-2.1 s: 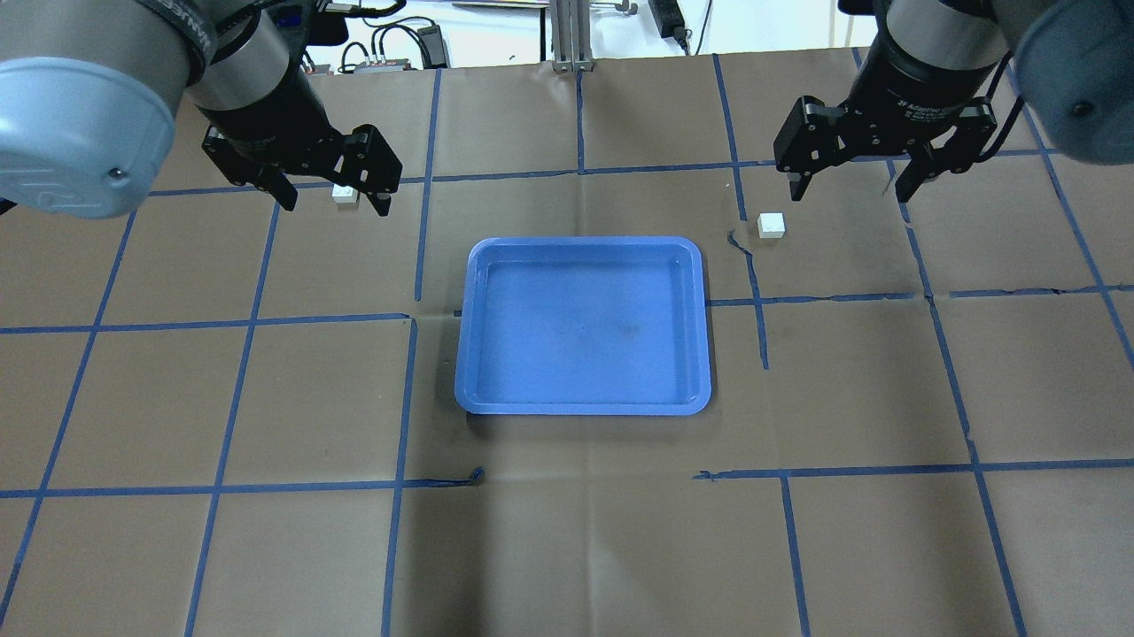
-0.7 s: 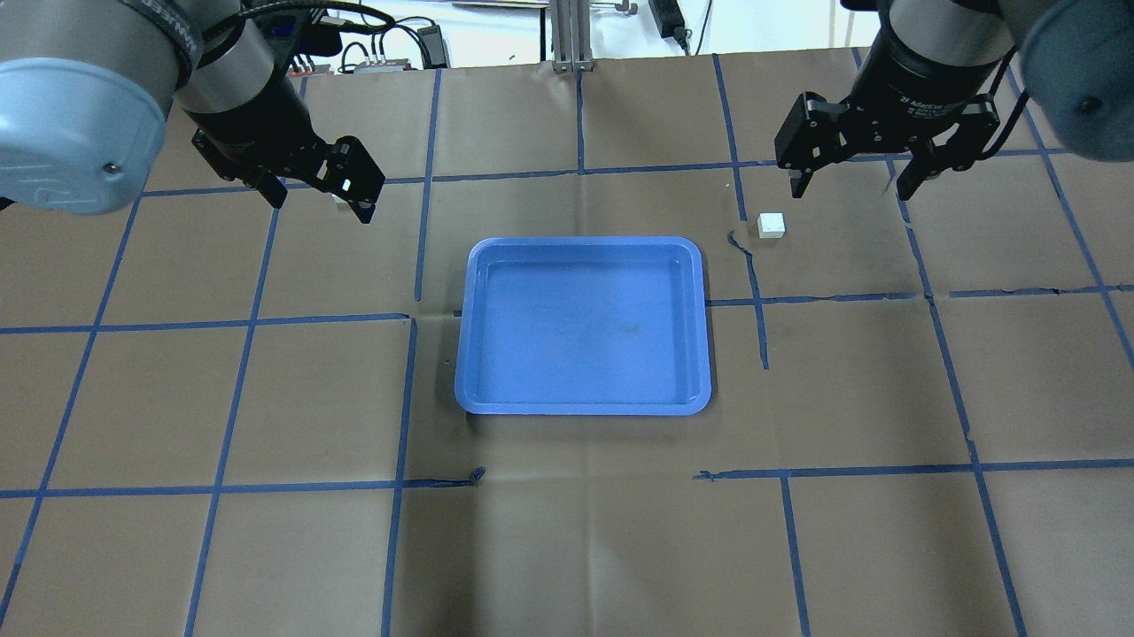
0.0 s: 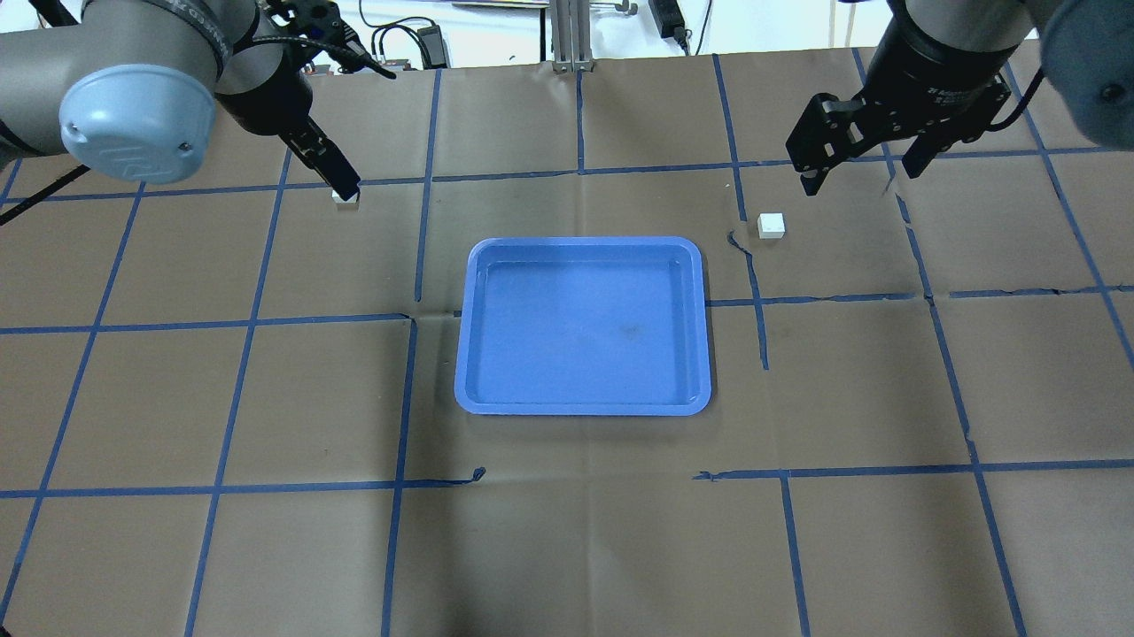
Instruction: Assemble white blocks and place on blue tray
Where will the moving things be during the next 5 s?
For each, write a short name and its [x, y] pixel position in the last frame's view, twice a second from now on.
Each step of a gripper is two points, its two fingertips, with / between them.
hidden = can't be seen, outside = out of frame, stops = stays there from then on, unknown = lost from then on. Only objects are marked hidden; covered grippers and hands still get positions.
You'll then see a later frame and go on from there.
white block: [346, 195] [346, 195] [346, 195] [346, 195] [346, 195] [343, 189] [345, 178] [394, 198] [458, 227] [544, 294] hidden
robot's left gripper: [302, 146]/[348, 192] [308, 143]/[316, 200] [316, 139]/[308, 192] [334, 158]/[324, 206] [346, 175]/[335, 219] [342, 183]/[337, 202] [356, 168]/[352, 187] [443, 192]/[438, 213] [515, 259]/[512, 281] [572, 309]/[573, 330] [578, 322]/[580, 343]
robot's right gripper: [810, 186]/[903, 170] [825, 173]/[902, 130] [857, 178]/[905, 114] [884, 172]/[888, 100] [915, 167]/[892, 102] [894, 186]/[871, 129] [842, 203]/[823, 150] [803, 219]/[790, 167] [789, 238]/[777, 187] [784, 255]/[772, 206] [781, 257]/[771, 212]

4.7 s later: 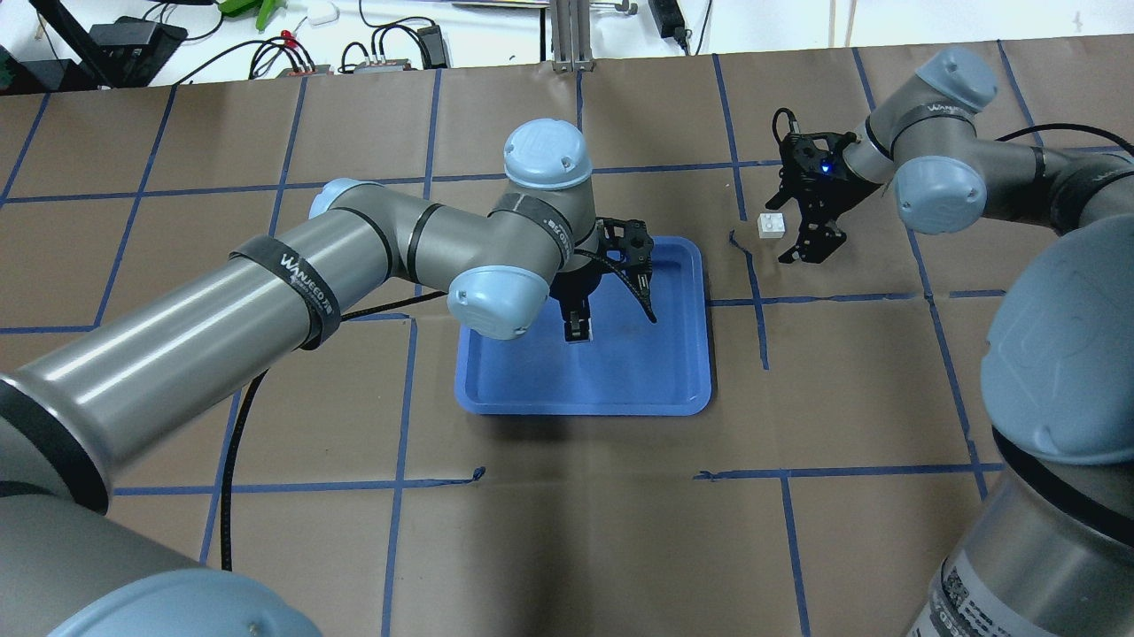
white block: [771, 225] [771, 225] [772, 230] [785, 190] [784, 180] [730, 205] [669, 239] [624, 295] [623, 308] [605, 325] [601, 327]
robot's left gripper: [578, 316]/[580, 337] [576, 325]/[577, 346] [575, 320]/[578, 355] [563, 275]/[568, 333] [471, 225]/[486, 290] [370, 219]/[410, 283] [326, 223]/[401, 262] [289, 212]/[380, 221] [265, 206]/[357, 204] [257, 208]/[349, 205] [256, 207]/[348, 205]
robot's right gripper: [783, 257]/[772, 208] [780, 254]/[771, 214] [777, 238]/[773, 219] [786, 205]/[782, 185] [789, 191]/[785, 169] [730, 227]/[726, 205] [648, 265]/[647, 242] [627, 306]/[627, 283] [621, 327]/[620, 304] [605, 338]/[605, 316] [604, 339]/[604, 316]

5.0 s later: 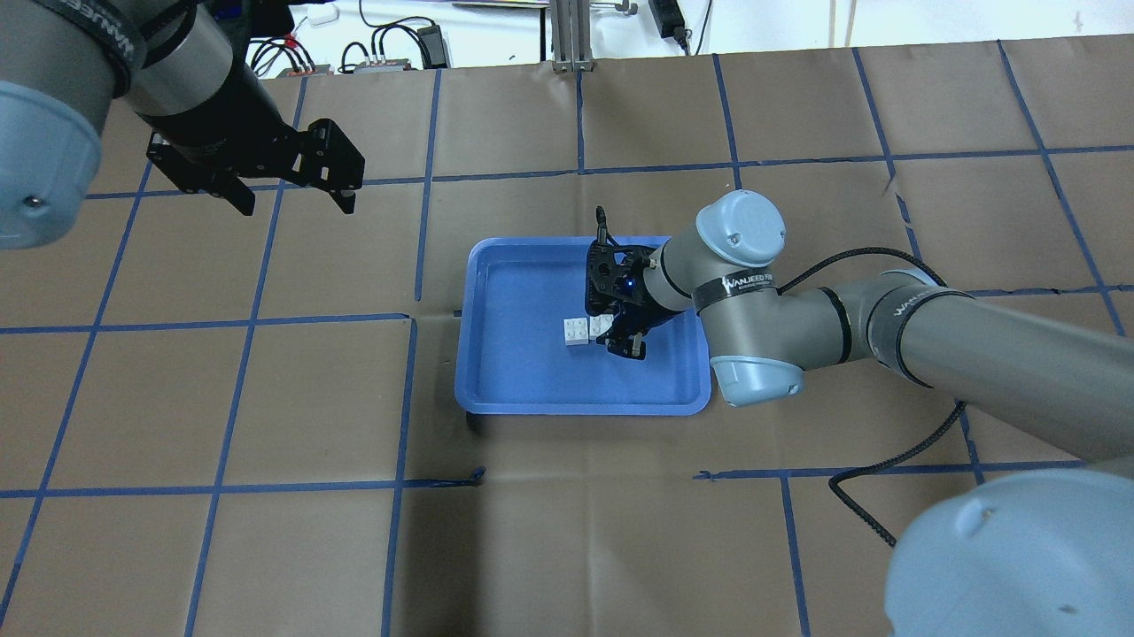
robot's right gripper: [604, 339]/[604, 317] [604, 340]/[604, 318] [603, 341]/[604, 319] [600, 344]/[600, 321] [599, 345]/[600, 323] [599, 346]/[599, 323] [595, 358]/[597, 304] [595, 341]/[600, 283] [605, 304]/[617, 248] [664, 247]/[682, 193] [746, 203]/[782, 156]

